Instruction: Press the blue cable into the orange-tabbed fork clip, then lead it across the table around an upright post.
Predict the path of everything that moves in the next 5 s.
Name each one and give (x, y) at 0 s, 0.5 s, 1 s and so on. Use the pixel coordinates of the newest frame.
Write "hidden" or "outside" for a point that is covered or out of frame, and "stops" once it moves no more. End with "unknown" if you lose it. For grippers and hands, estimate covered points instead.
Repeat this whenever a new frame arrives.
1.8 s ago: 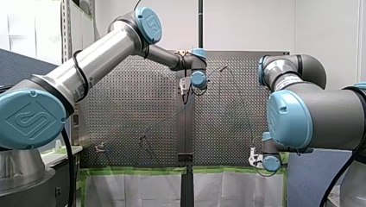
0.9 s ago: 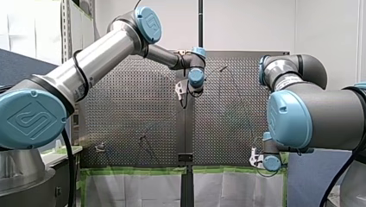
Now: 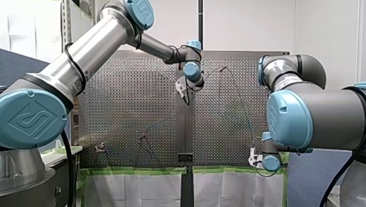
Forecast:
robot's left gripper: (200, 83) (205, 83) (213, 72) (219, 64) (217, 63) (217, 61) (216, 62) (201, 57) (191, 46) (185, 34) (178, 22)

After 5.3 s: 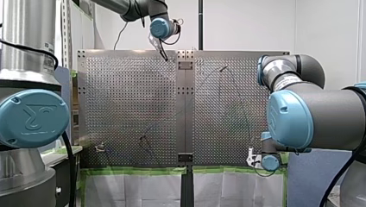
robot's left gripper: (176, 27) (171, 38) (170, 48) (168, 59) (164, 75) (160, 91) (156, 104) stops

